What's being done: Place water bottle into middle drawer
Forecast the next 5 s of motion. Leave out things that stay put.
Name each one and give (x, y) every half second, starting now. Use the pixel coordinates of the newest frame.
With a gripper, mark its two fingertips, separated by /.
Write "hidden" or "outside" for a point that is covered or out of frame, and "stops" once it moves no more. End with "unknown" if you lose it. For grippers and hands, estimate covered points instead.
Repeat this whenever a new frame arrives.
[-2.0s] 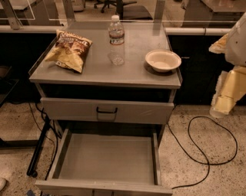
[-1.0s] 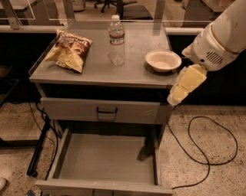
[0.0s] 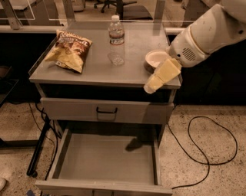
robot gripper: (147, 90)/(149, 82) (142, 85)/(145, 77) (139, 83)/(142, 75) (121, 75)/(125, 67) (115, 69)/(119, 61) (115, 62)/(119, 55) (116, 56)/(119, 49) (113, 56)/(116, 48) (110, 56)/(113, 47) (106, 56)/(110, 47) (101, 56)/(105, 47)

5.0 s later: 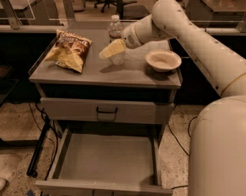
clear plastic water bottle: (117, 41) (114, 42) (112, 42) (111, 41) (111, 41) (112, 40) (115, 43) (120, 52) (125, 60) (129, 68) (131, 77)
robot gripper: (101, 56)/(105, 47) (103, 53)/(106, 47) (106, 51)/(107, 46) (105, 49)/(107, 45) (105, 49)/(106, 45) (106, 49)/(108, 45) (108, 53)/(110, 49) (112, 61)/(114, 56) (117, 70)/(118, 64) (121, 78)/(122, 72) (123, 86)/(124, 80)

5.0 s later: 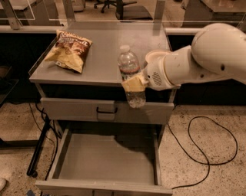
clear plastic water bottle: (131, 77) (135, 100) (136, 113) (129, 132) (124, 145) (122, 148) (120, 153) (118, 155) (116, 157) (115, 159) (114, 162)
robot gripper: (123, 86)/(124, 80) (126, 108)/(128, 102) (128, 120)/(129, 114) (121, 139)/(123, 132) (116, 151)/(118, 145) (114, 155)/(117, 148) (113, 159)/(116, 152) (111, 160)/(115, 154) (110, 162)/(115, 156) (109, 164)/(114, 159) (108, 167)/(114, 162)

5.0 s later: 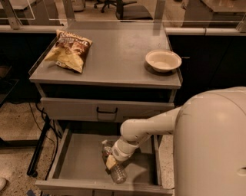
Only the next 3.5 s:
clear plastic water bottle: (114, 162) (109, 161) (107, 160) (106, 163) (106, 166) stops
robot gripper: (108, 167)/(114, 162) (104, 166)/(111, 161) (101, 164)/(109, 160) (101, 168)/(109, 163) (101, 171)/(109, 166) (101, 173)/(109, 168) (100, 173)/(110, 167) (99, 175)/(112, 166)

